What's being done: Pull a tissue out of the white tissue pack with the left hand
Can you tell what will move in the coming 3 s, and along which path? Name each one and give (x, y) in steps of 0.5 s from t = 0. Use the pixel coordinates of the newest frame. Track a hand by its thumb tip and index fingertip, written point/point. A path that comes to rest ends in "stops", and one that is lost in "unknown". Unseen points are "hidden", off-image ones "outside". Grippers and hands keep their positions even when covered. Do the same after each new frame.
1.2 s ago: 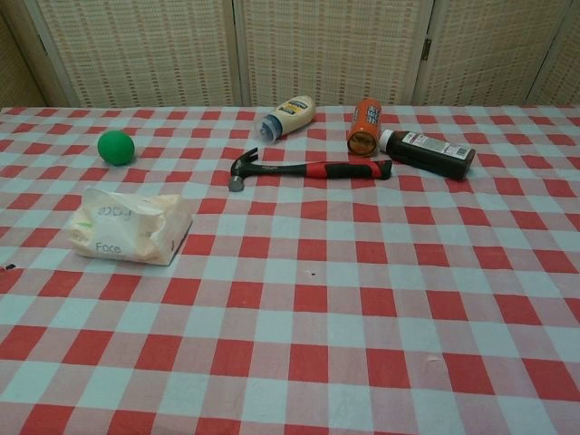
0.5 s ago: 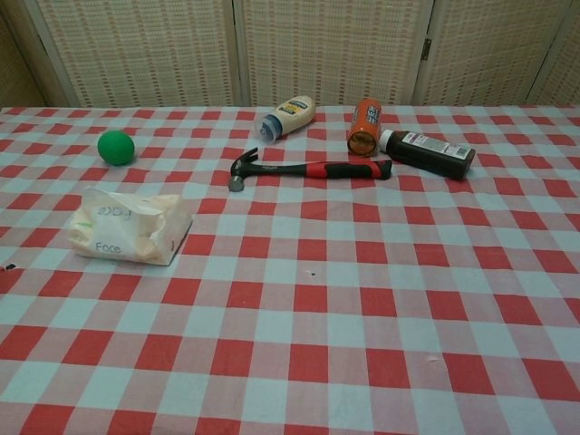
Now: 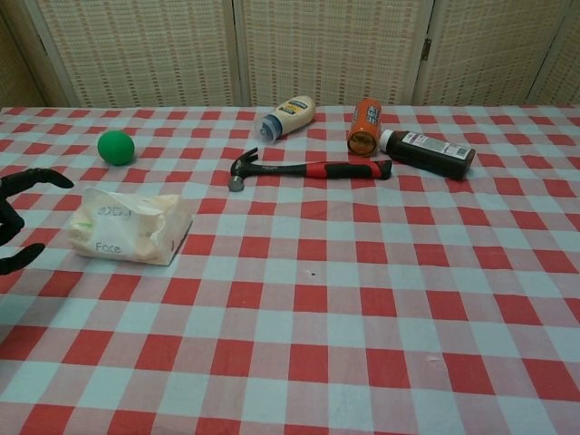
white tissue: (114, 220) (115, 221) (110, 213) (72, 209) (16, 227) hidden hidden
left robot hand: (43, 247)/(72, 186) (110, 224)/(124, 188) (94, 206)/(93, 200) (45, 199)/(44, 193) outside outside outside

